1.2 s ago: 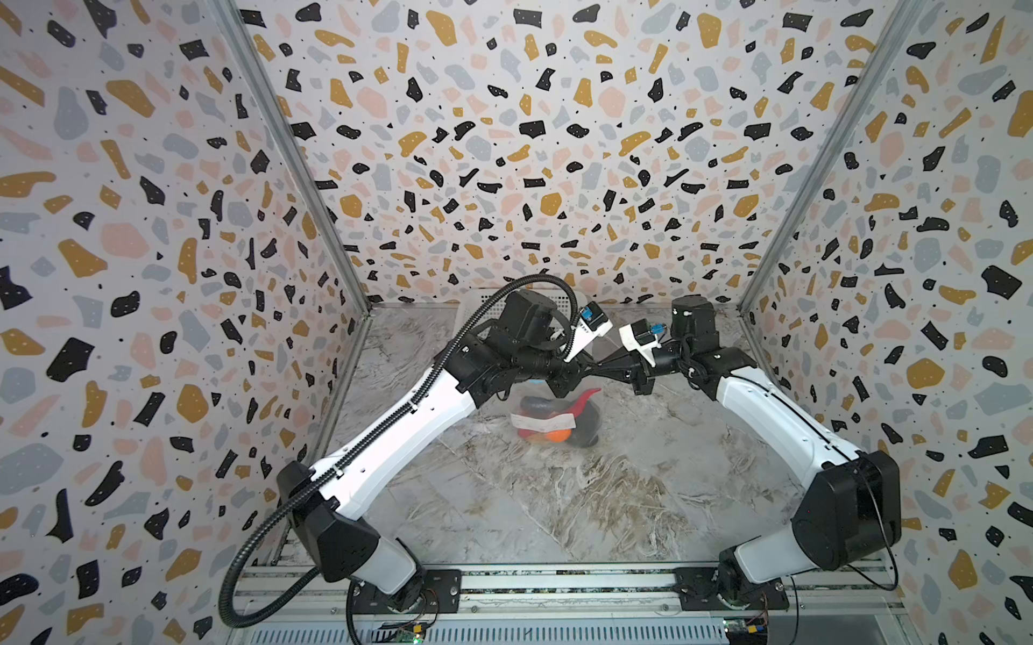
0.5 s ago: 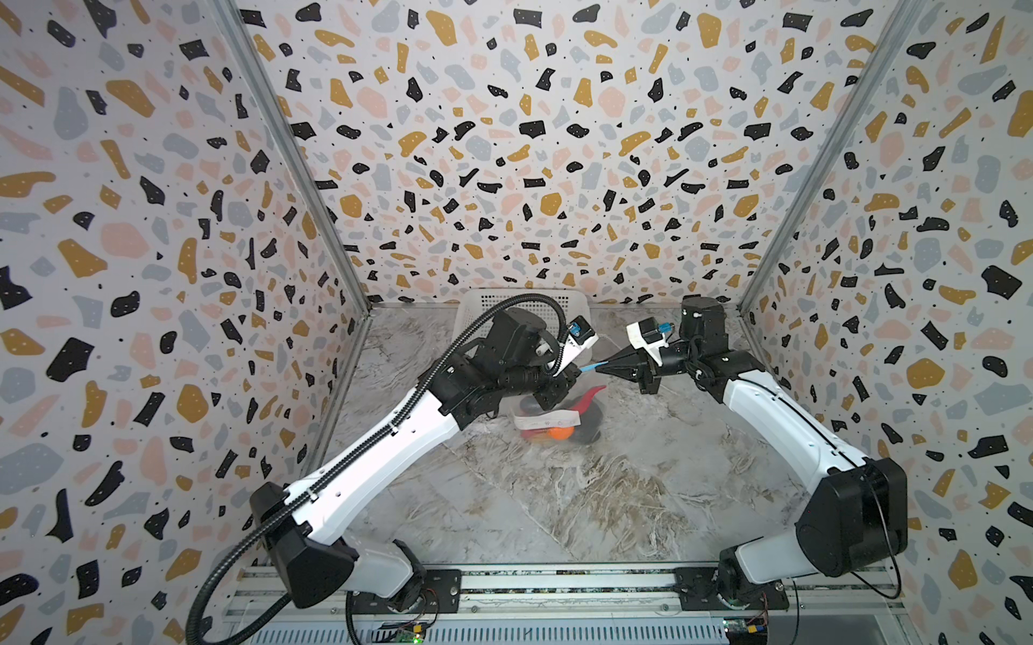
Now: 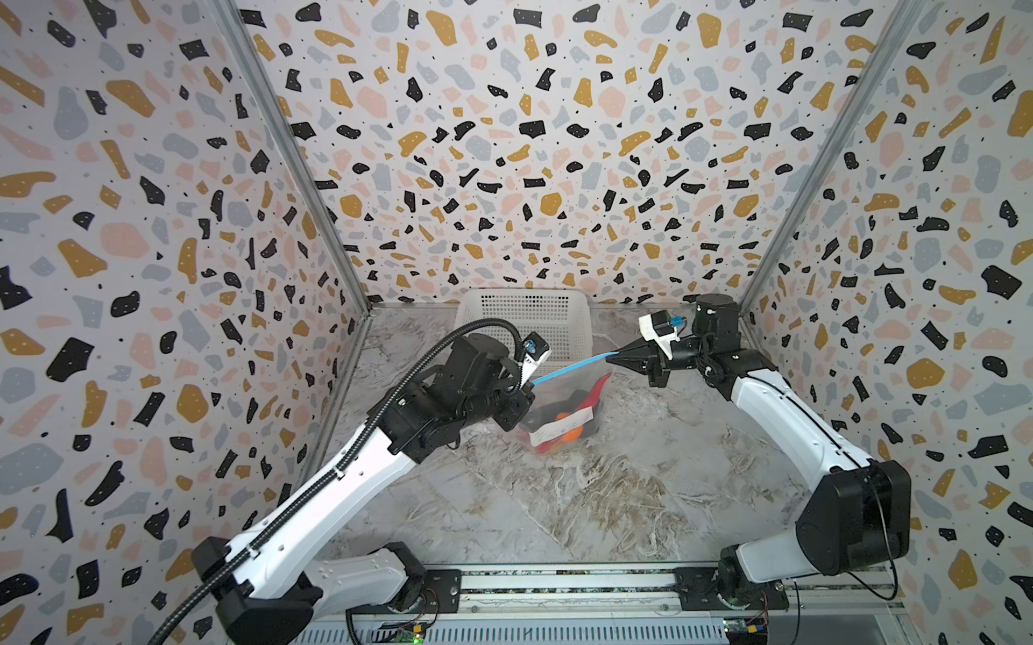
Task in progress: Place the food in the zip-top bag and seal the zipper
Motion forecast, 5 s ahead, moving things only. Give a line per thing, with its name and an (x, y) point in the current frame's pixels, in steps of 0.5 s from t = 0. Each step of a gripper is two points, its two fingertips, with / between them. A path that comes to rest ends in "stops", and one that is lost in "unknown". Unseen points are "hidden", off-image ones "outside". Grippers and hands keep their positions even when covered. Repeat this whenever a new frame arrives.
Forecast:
clear zip-top bag of food with blue zipper: (565, 406) (561, 409) (556, 411) (551, 410) (555, 411) (565, 425) (631, 440) (613, 450) (552, 460) (543, 463) (541, 465)
left gripper: (531, 381)/(533, 387) (511, 398)/(512, 404) (522, 400)/(525, 408) (567, 382)/(573, 393) (560, 375)/(565, 383) (585, 381)/(588, 390) (633, 379)/(636, 391) (581, 402)/(584, 413) (489, 435)/(492, 447) (485, 435)/(487, 450) (488, 422)/(489, 443)
right gripper: (605, 355)/(607, 360) (603, 354)/(605, 359) (598, 352)/(599, 356) (589, 347)/(589, 355) (586, 343)/(580, 367) (636, 347)/(642, 381) (673, 344)/(687, 379) (642, 377)/(658, 406) (592, 426)/(610, 448) (573, 465)/(589, 485) (560, 465)/(577, 491)

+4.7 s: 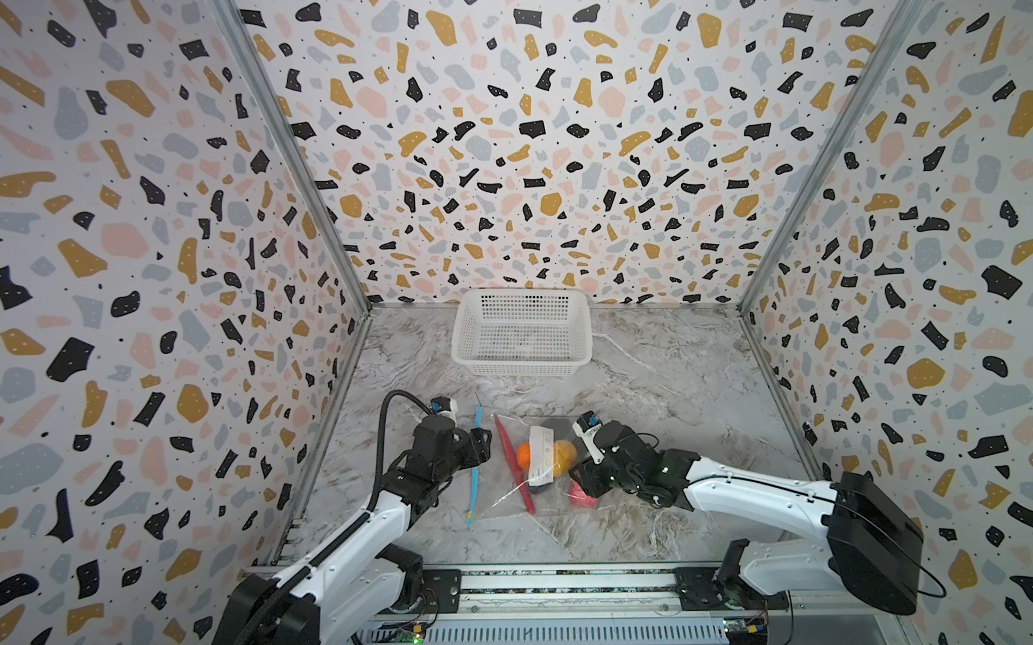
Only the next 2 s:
left gripper: (487, 432)/(489, 450) (489, 416)/(489, 439) (478, 405)/(484, 432) (444, 405)/(467, 419) (411, 405)/(451, 405)
right gripper: (570, 471)/(586, 492) (554, 461)/(571, 490) (562, 451)/(579, 479) (607, 426)/(641, 445) (653, 400)/(702, 410)

